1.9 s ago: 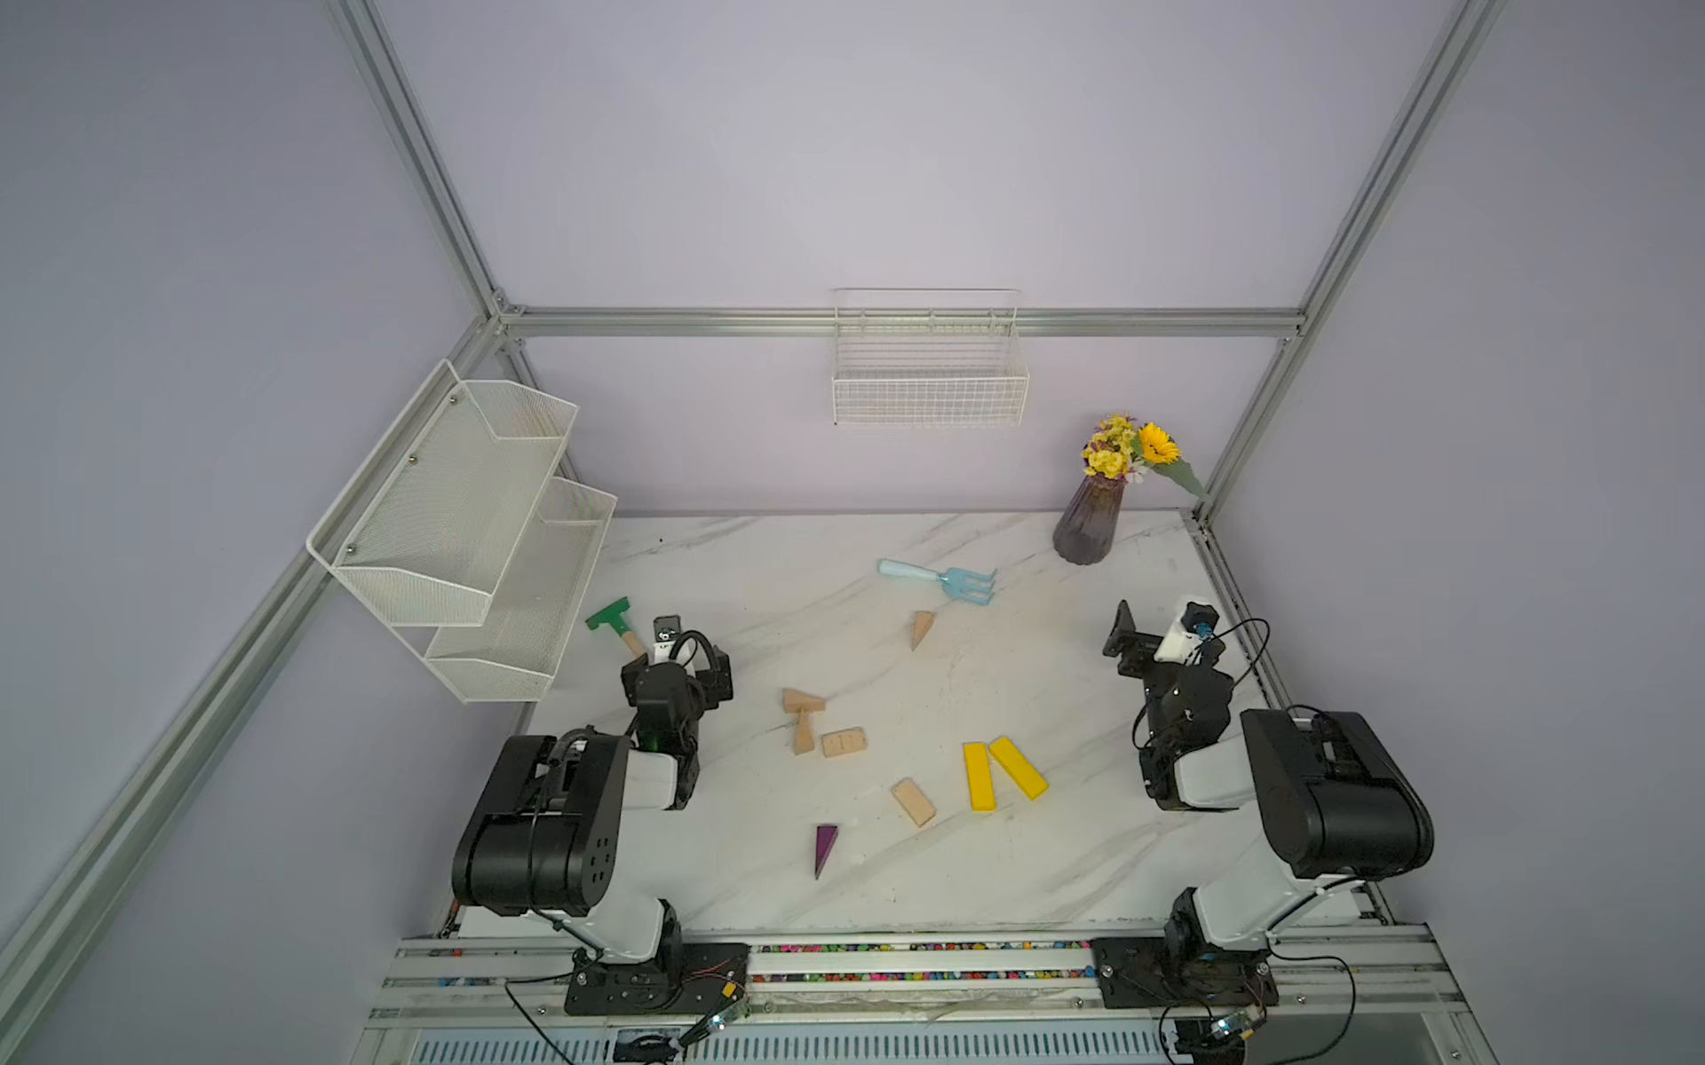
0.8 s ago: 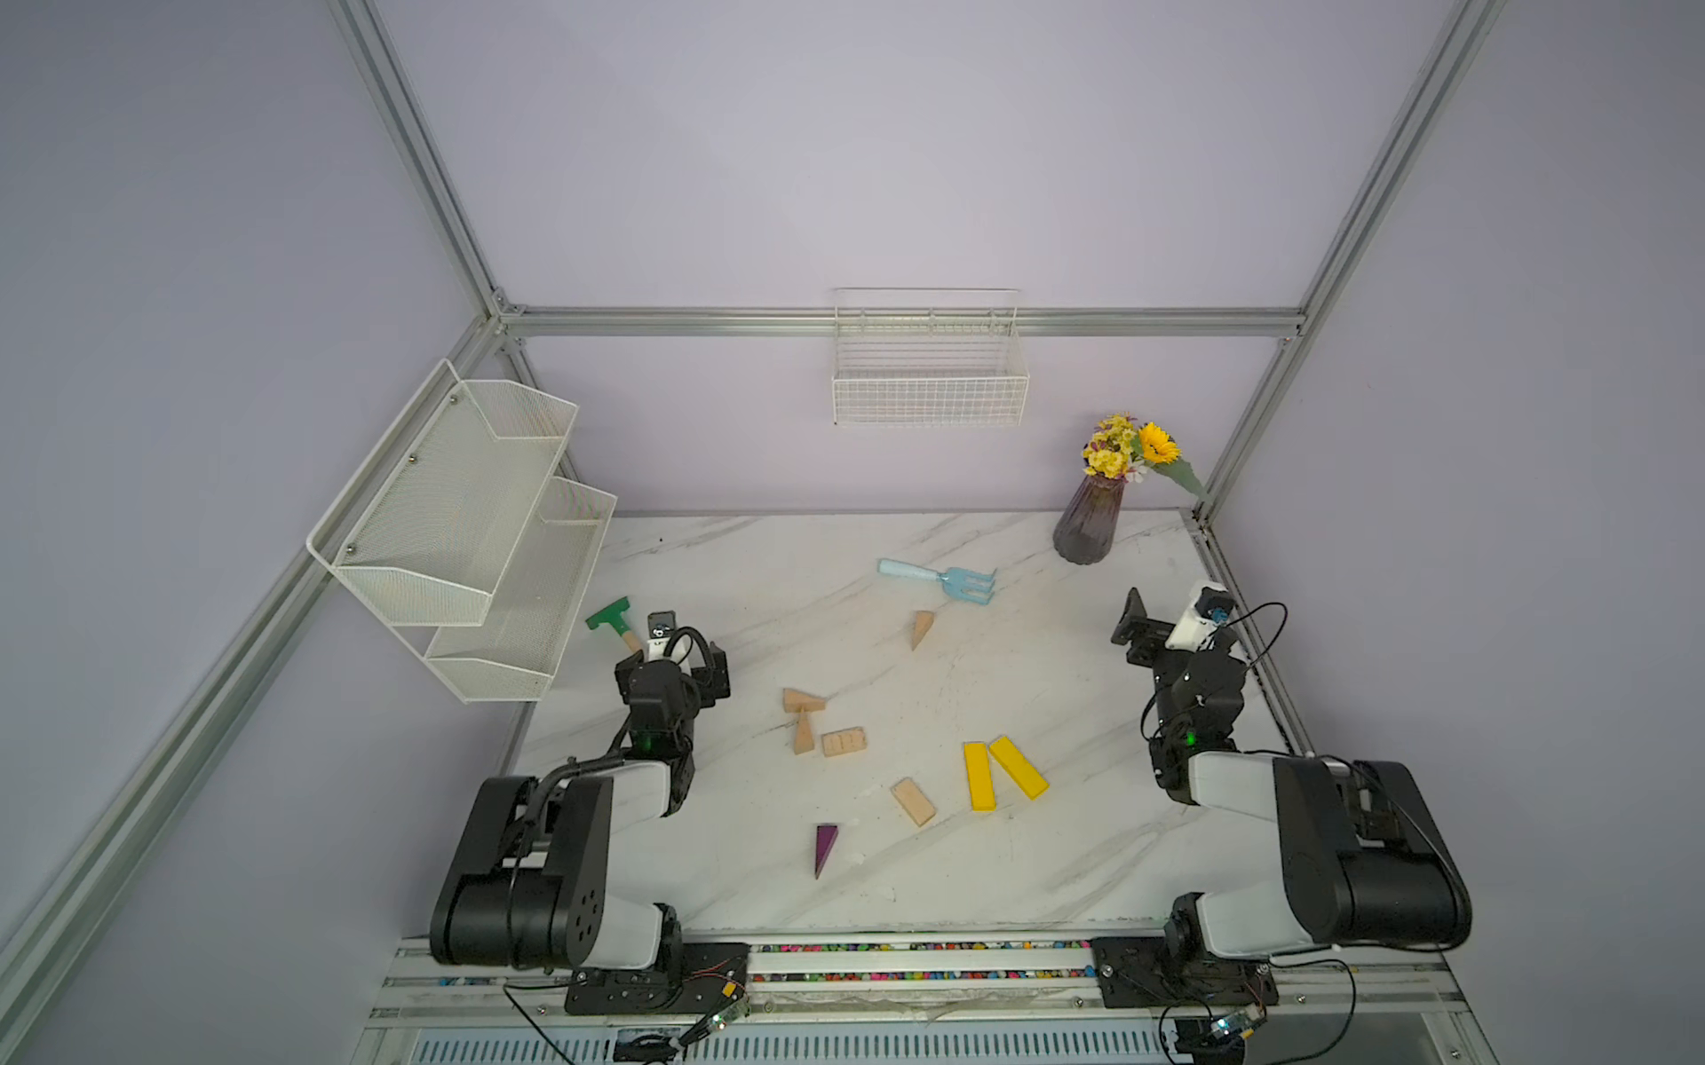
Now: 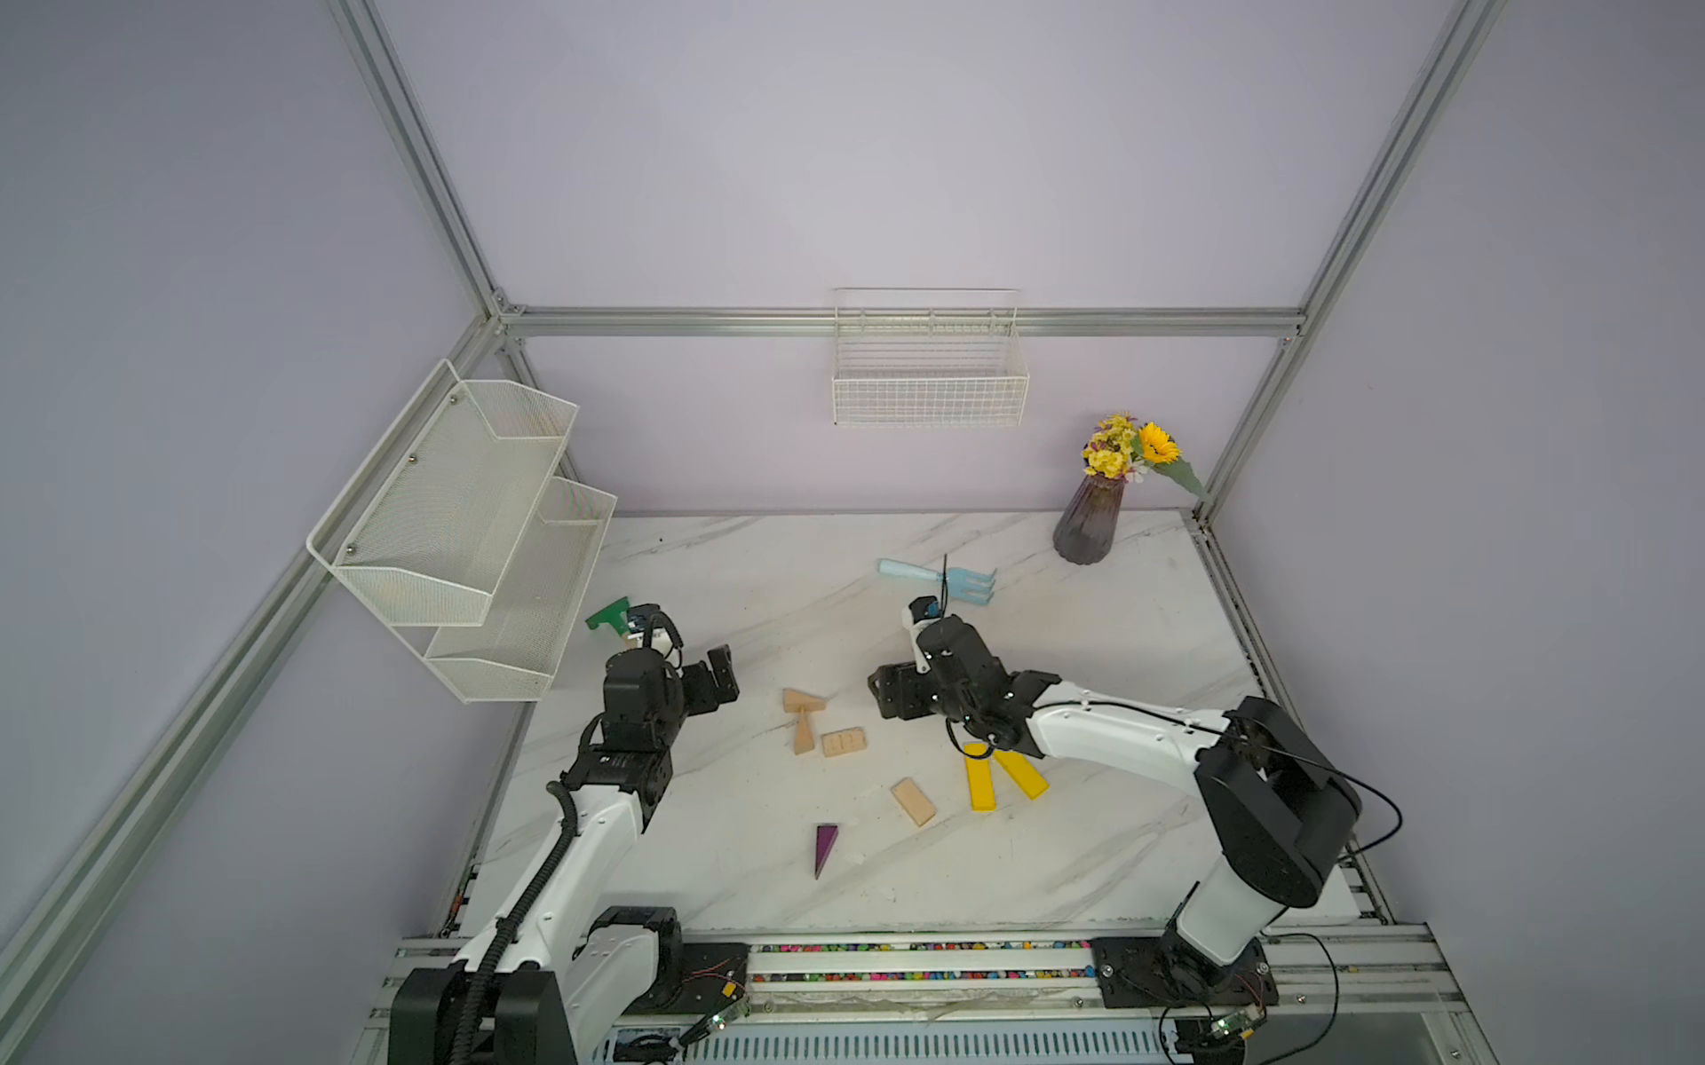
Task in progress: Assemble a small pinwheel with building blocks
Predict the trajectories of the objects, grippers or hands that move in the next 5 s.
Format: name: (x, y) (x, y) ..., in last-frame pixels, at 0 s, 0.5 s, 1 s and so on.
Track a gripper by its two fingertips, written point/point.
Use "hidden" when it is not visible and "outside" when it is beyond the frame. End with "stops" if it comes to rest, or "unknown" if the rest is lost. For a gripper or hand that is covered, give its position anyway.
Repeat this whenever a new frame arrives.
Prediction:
wooden rectangular block: (842, 740) hidden hidden hidden hidden (916, 687) (916, 687) (916, 687) hidden hidden hidden
wooden rectangular block: (914, 801) (914, 801) (914, 801) (914, 801) (914, 801) (914, 801) hidden hidden hidden (911, 748) hidden
robot's right gripper: (869, 683)/(913, 674) (823, 740)/(867, 727) (815, 750)/(858, 735) (857, 725)/(896, 717) (888, 687)/(936, 685) (867, 780)/(917, 761) (897, 819)/(939, 799) (912, 785)/(931, 776) (896, 745)/(911, 735) (897, 740)/(932, 722) (901, 766)/(934, 746)

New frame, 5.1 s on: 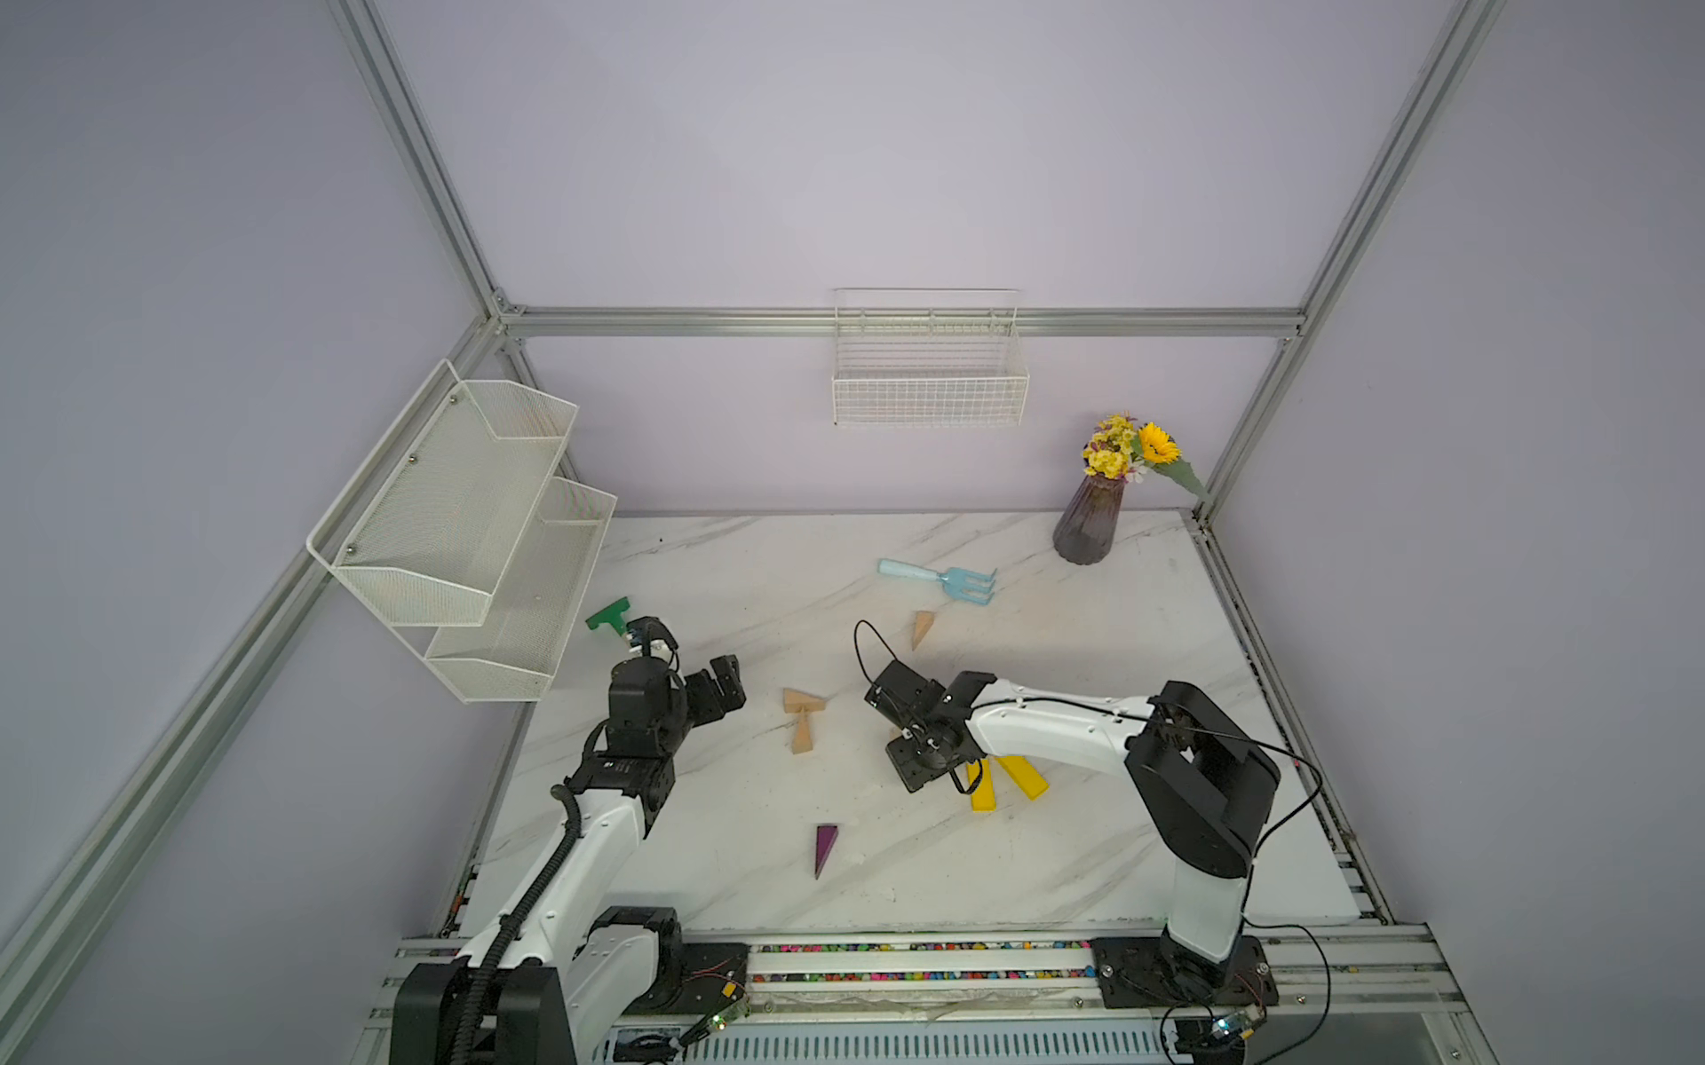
robot's right gripper: (905, 769)/(936, 752) (933, 732)/(962, 722) (900, 721)/(943, 708) (896, 732)/(940, 712) (895, 734)/(933, 712) (895, 725)/(930, 714) (883, 713)/(919, 711) (888, 707)/(924, 707) (899, 698)/(935, 700) stops

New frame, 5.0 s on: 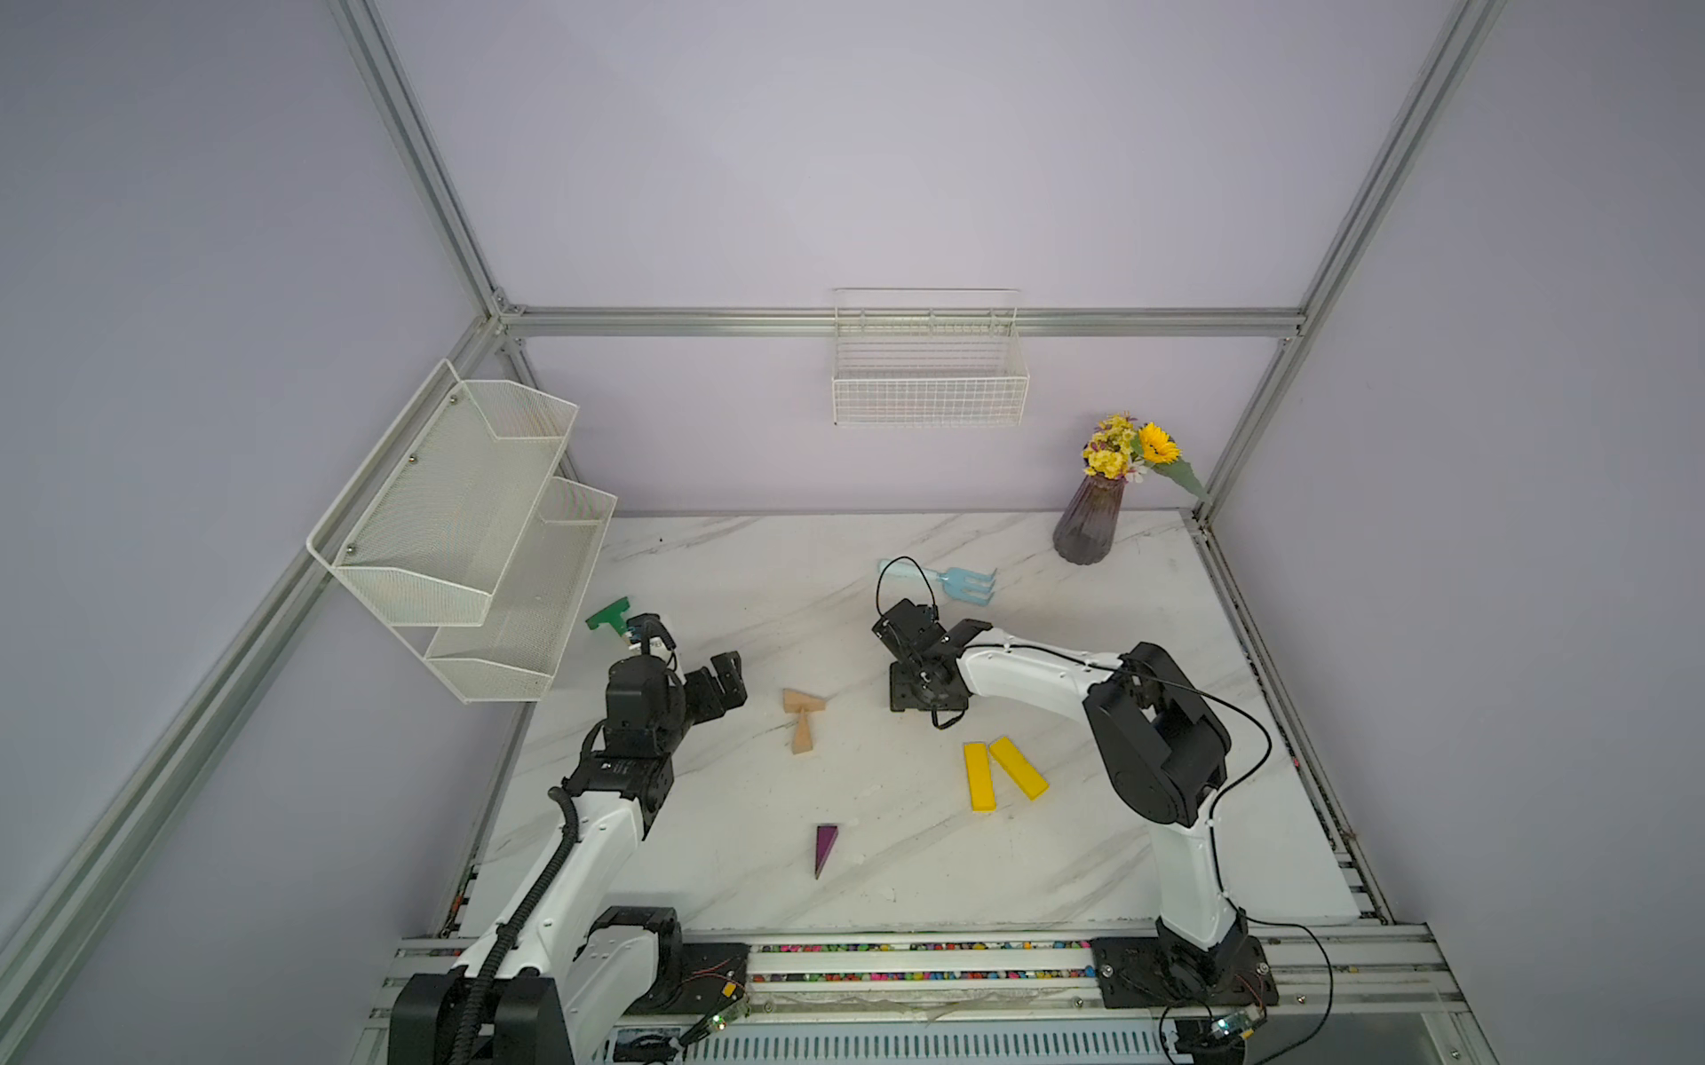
robot's left gripper: (676, 675)/(737, 657) (676, 676)/(737, 658) (674, 677)/(736, 658) (674, 679)/(736, 660) (673, 678)/(735, 659) (673, 678)/(735, 659) (673, 678)/(735, 658) (674, 678)/(736, 660) (732, 675)/(791, 673) (791, 714)/(828, 719) (814, 732)/(824, 735)
robot's right gripper: (902, 695)/(940, 695) (901, 694)/(944, 694) (896, 663)/(939, 662) (930, 639)/(934, 639) (923, 653)/(926, 653) (919, 658)/(921, 658) (917, 667)/(919, 667) (908, 652)/(916, 652) (934, 609)/(952, 609) (967, 653)/(985, 654) (968, 649)/(986, 652)

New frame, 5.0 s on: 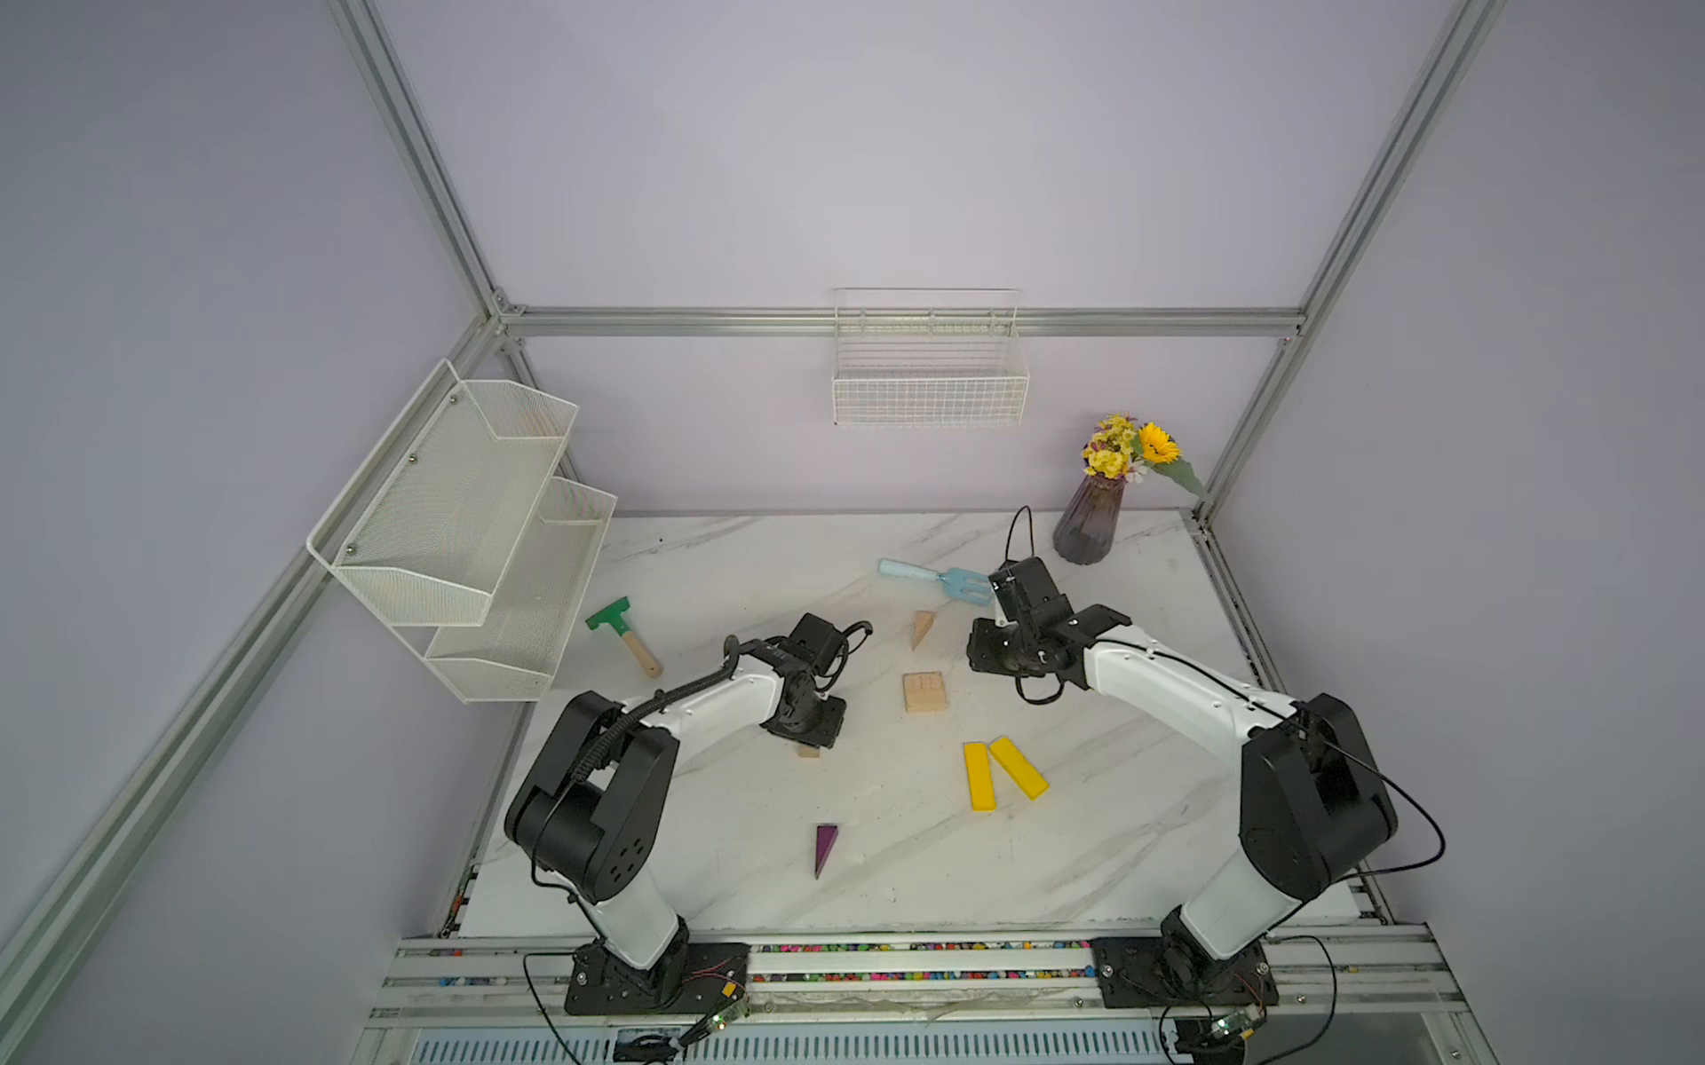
wooden wedge block: (807, 738) hidden hidden hidden hidden hidden hidden hidden hidden (879, 724) (879, 724)
robot's left gripper: (814, 732)/(823, 735) (853, 724)/(861, 730) (888, 714)/(894, 722) (878, 721)/(889, 735) (877, 725)/(886, 738) (872, 723)/(887, 745) (876, 718)/(893, 742) (884, 721)/(894, 736) (877, 705)/(901, 735) (742, 634)/(794, 635) (658, 709)/(712, 678)
robot's right gripper: (968, 649)/(986, 652) (974, 648)/(991, 651) (978, 647)/(996, 650) (978, 643)/(996, 647) (978, 643)/(996, 646) (979, 642)/(997, 646) (979, 643)/(997, 646) (978, 643)/(996, 646) (977, 636)/(998, 639) (877, 627)/(902, 615) (797, 690)/(817, 671)

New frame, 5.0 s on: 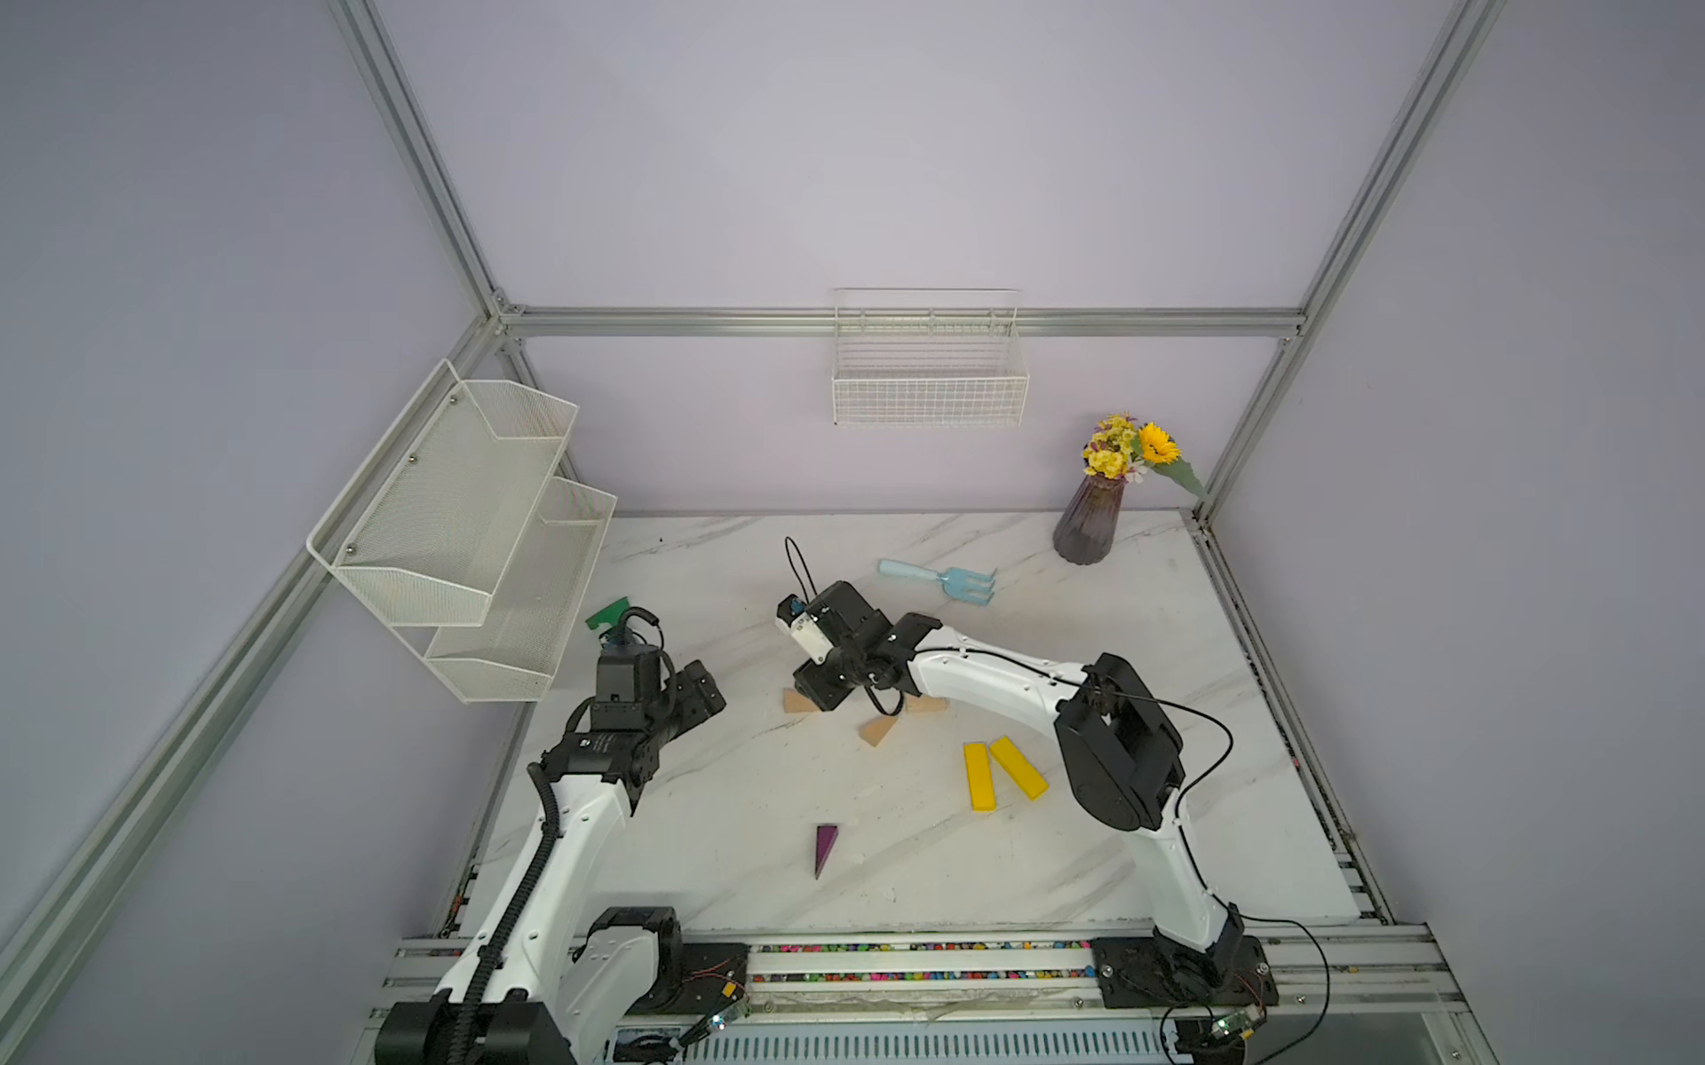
wooden wedge block: (802, 700) hidden (802, 700) hidden hidden (877, 658) stops
robot's left gripper: (658, 710)/(712, 679) (663, 718)/(717, 685) (670, 727)/(725, 693) (685, 714)/(739, 681) (703, 708)/(754, 677) (709, 707)/(759, 677) (710, 707)/(760, 677) (710, 704)/(760, 675) (711, 704)/(761, 675) (711, 704)/(761, 675) (720, 671)/(772, 647)
robot's right gripper: (794, 691)/(815, 671) (785, 713)/(807, 687) (790, 718)/(807, 696) (818, 687)/(823, 683) (856, 658)/(861, 655) (872, 663)/(876, 660) (878, 663)/(882, 660) (878, 666)/(884, 661) (880, 666)/(887, 661) (877, 668)/(891, 657) (862, 614)/(889, 595)

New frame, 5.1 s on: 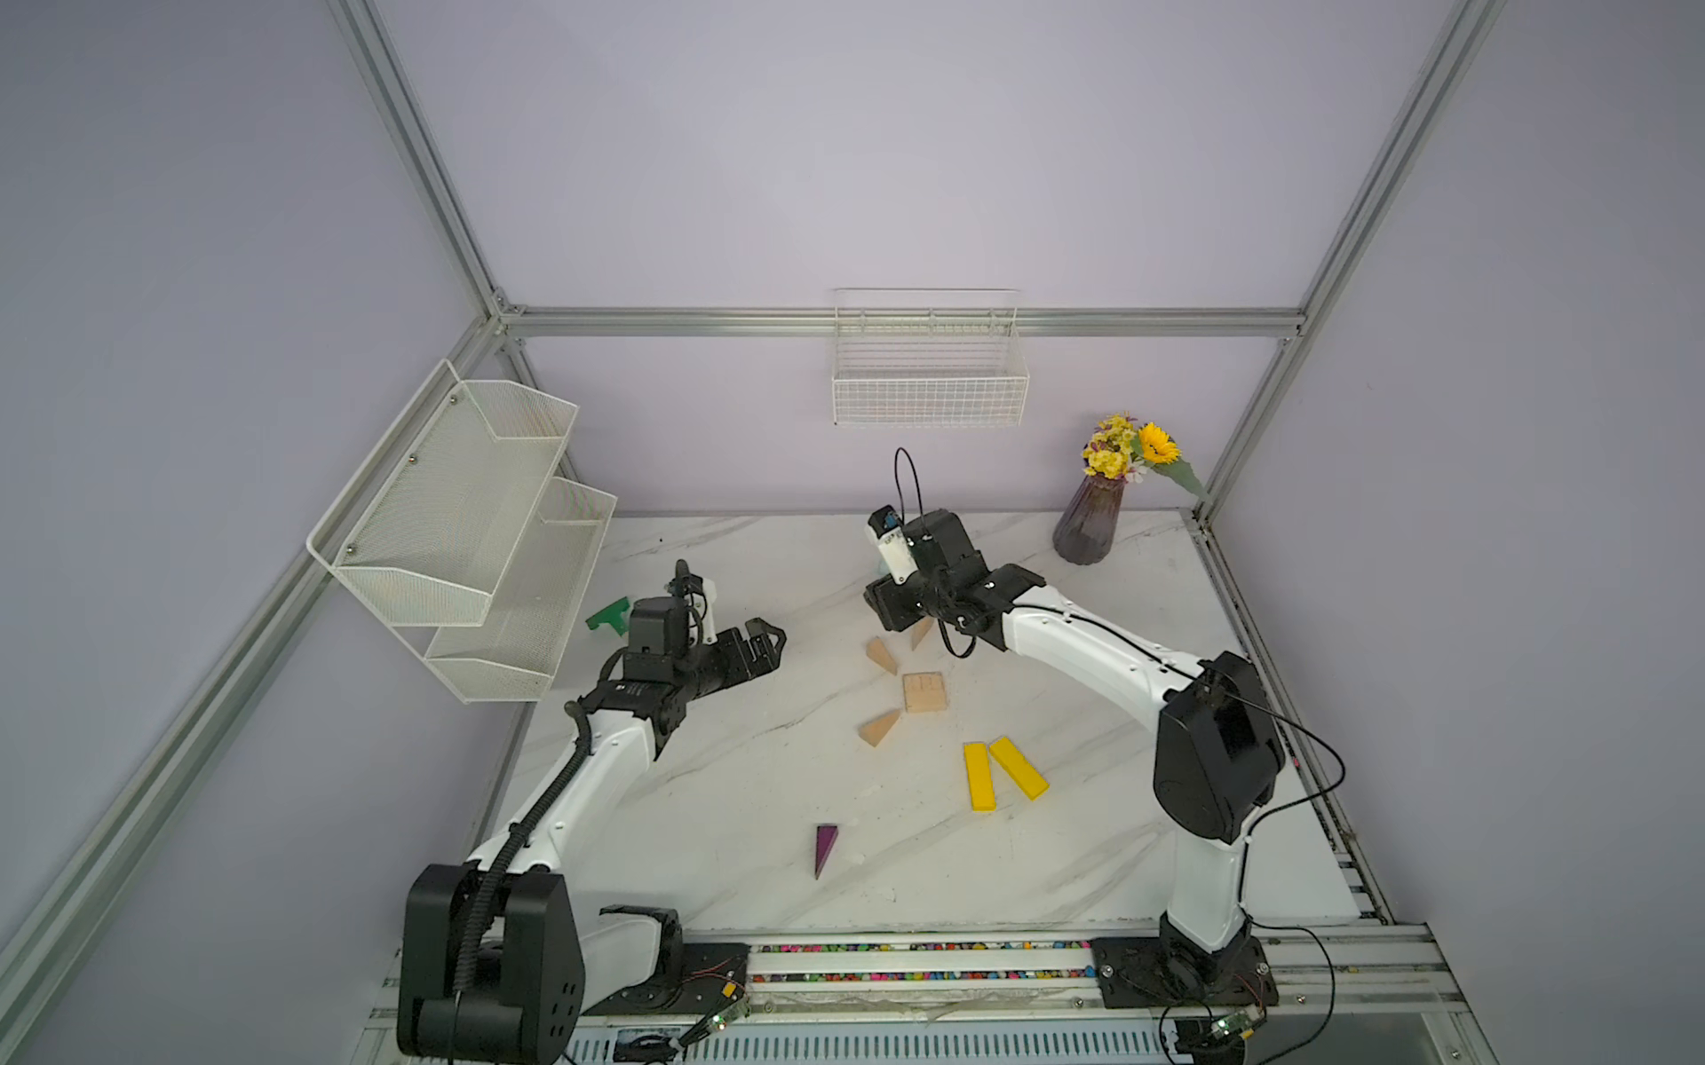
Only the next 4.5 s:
robot's left gripper: (731, 656)/(784, 636) (829, 600)/(887, 603) (872, 595)/(928, 602) (886, 605)/(939, 617) (892, 611)/(934, 621) (920, 633)/(937, 639) (946, 646)/(958, 651) stops
robot's right gripper: (867, 596)/(896, 578) (977, 611)/(1015, 611) (995, 629)/(1035, 635) (993, 630)/(1033, 637) (989, 638)/(1029, 645) stops

